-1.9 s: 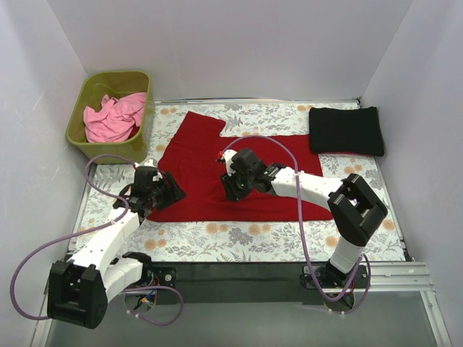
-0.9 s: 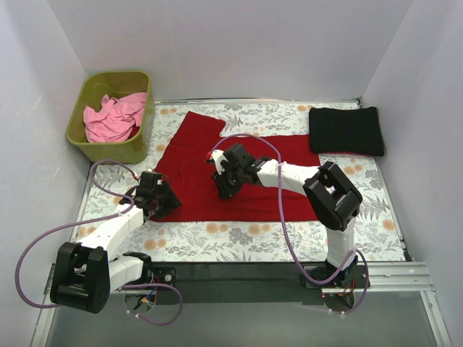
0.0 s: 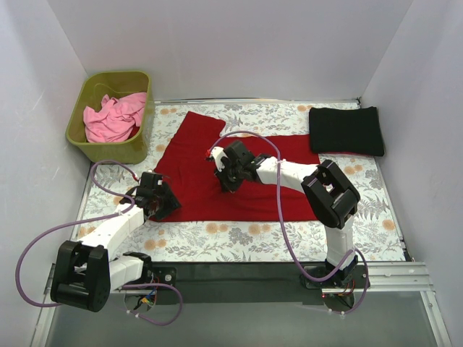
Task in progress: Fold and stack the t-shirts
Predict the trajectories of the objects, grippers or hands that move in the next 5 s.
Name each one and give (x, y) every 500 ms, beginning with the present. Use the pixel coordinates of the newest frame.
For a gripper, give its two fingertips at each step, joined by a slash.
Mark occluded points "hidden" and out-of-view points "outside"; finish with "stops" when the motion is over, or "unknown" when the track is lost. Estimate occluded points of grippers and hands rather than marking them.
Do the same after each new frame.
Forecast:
red t-shirt: (233, 176) (233, 176) (233, 176) (233, 176) (228, 189) (226, 203) stops
robot's left gripper: (170, 212)/(180, 206) (164, 211)/(177, 202) (157, 189)/(172, 179) (131, 190)/(149, 176) (130, 189)/(148, 175) (127, 189)/(146, 175) (130, 188)/(148, 174) (131, 188)/(149, 174) (137, 188)/(155, 176) (143, 182)/(157, 175) (144, 178)/(160, 171)
robot's right gripper: (222, 190)/(223, 190) (223, 187)/(228, 183) (219, 209)/(225, 205) (196, 209)/(200, 204) (195, 239)/(200, 233) (205, 244)/(211, 236) (303, 214)/(312, 215) (317, 215)/(321, 219) (326, 210)/(331, 215) (303, 156)/(308, 156) (288, 145)/(292, 145)

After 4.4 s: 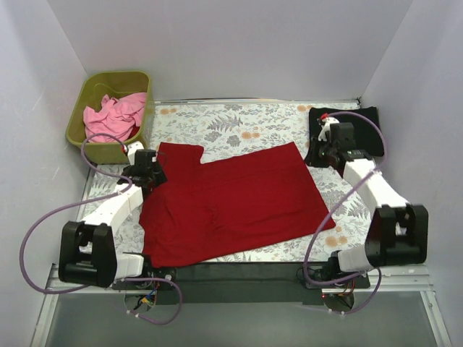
robot's left gripper: (144, 184)/(159, 177) (144, 178)/(159, 172) (144, 176)/(162, 169) (147, 172)/(165, 166) (148, 171)/(165, 165) (149, 173)/(166, 167) (154, 168)/(167, 164) (153, 169)/(166, 166) (157, 169)/(168, 166) (163, 165)/(166, 165) (165, 164)/(167, 164)
robot's right gripper: (305, 160)/(310, 161) (289, 143)/(293, 142) (297, 148)/(301, 148) (298, 139)/(303, 138) (294, 144)/(300, 143) (296, 145)/(298, 144) (297, 145)/(297, 145) (299, 144)/(300, 144) (303, 144)/(303, 144) stops

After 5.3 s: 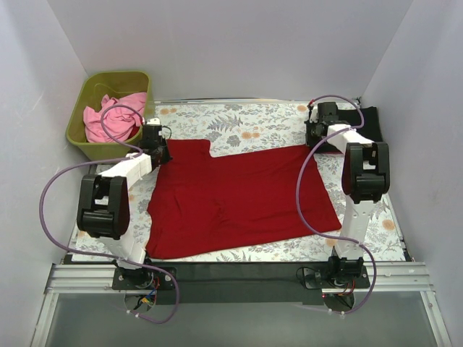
red t-shirt: (236, 199) (237, 200) (239, 203) (240, 205) (240, 205) (240, 207) (239, 210) (238, 213) stops
robot's left gripper: (163, 158)/(165, 157) (161, 162)/(162, 162) (156, 163)/(158, 162) (157, 176)/(159, 175) (158, 175)/(160, 174) (159, 185)/(161, 184) (163, 208)/(165, 207) (153, 199)/(171, 187) (158, 185)/(171, 179) (162, 183)/(174, 178) (169, 178)/(171, 177)
robot's right gripper: (308, 145)/(308, 145) (311, 147)/(311, 147) (314, 150)/(314, 150) (317, 151)/(318, 151) (320, 148)/(321, 148) (326, 158)/(327, 158) (324, 183)/(325, 183) (293, 173)/(302, 174) (229, 164)/(235, 163) (212, 177)/(217, 176) (204, 178)/(205, 178)

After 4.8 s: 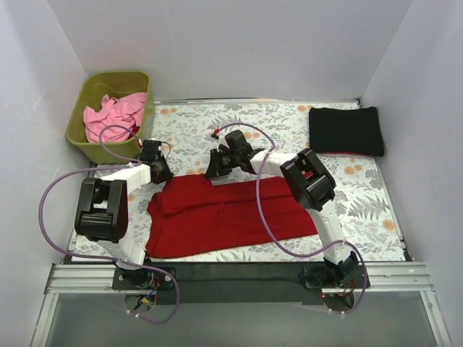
robot's left gripper: (167, 179)/(171, 177) (168, 175)/(170, 174) (170, 196)/(172, 194) (174, 218)/(176, 216) (169, 231)/(179, 220) (170, 214)/(182, 201) (165, 201)/(171, 194) (154, 191)/(161, 185) (159, 175)/(173, 164) (178, 204)/(191, 195) (173, 209)/(186, 200)
robot's right gripper: (205, 177)/(206, 177) (206, 175)/(206, 175) (211, 202)/(211, 202) (222, 218)/(222, 218) (226, 232)/(228, 230) (255, 200)/(263, 196) (297, 180)/(306, 182) (309, 179)/(317, 183) (299, 178)/(308, 180) (258, 202)/(266, 199) (236, 221)/(242, 217)

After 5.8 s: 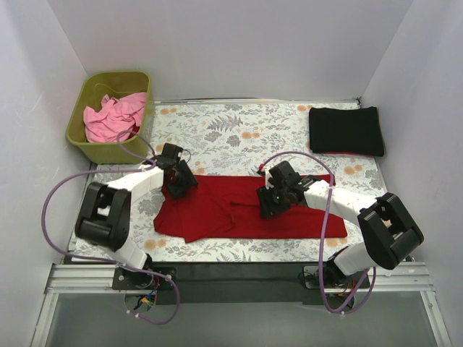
red t-shirt: (247, 207) (246, 202) (245, 197) (244, 193) (239, 189) (229, 176) stops
robot's left gripper: (184, 195)/(196, 187) (208, 148)/(222, 141) (206, 136)/(225, 131) (204, 148)/(218, 143) (208, 157)/(220, 153) (208, 132)/(225, 127) (199, 133)/(217, 127) (206, 226)/(221, 222) (197, 248)/(210, 245) (196, 246)/(211, 240) (202, 245)/(210, 243)
robot's right gripper: (261, 216)/(270, 212) (246, 232)/(254, 228) (222, 227)/(229, 221) (255, 244)/(259, 240) (242, 253)/(247, 249) (206, 241)/(212, 236) (242, 213)/(250, 209) (266, 227)/(273, 225) (269, 233)/(276, 231) (273, 231)/(282, 230) (272, 232)/(281, 230)

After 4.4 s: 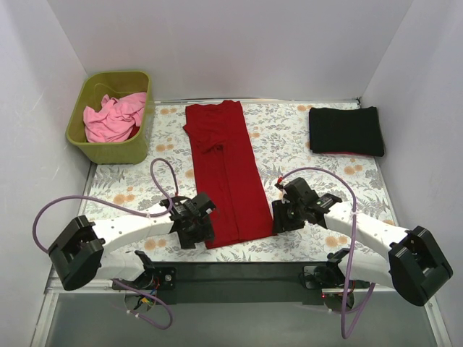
red t-shirt: (229, 176) (229, 176) (229, 181) (229, 187) (226, 178) (223, 165) (223, 160) stops
robot's left gripper: (195, 246)/(211, 241) (201, 245)/(211, 242) (206, 246)/(209, 245) (203, 258)/(206, 258) (205, 249)/(207, 248) (193, 190)/(195, 189) (190, 174)/(192, 174) (192, 167)/(194, 166) (185, 174)/(200, 170) (208, 179)/(220, 177) (212, 197)/(218, 195)
robot's right gripper: (273, 231)/(282, 229) (272, 232)/(281, 230) (271, 233)/(277, 232) (280, 242)/(280, 242) (273, 226)/(273, 226) (255, 173)/(256, 173) (255, 163)/(255, 163) (254, 161)/(255, 161) (251, 160)/(257, 159) (236, 169)/(241, 167) (231, 172)/(236, 171)

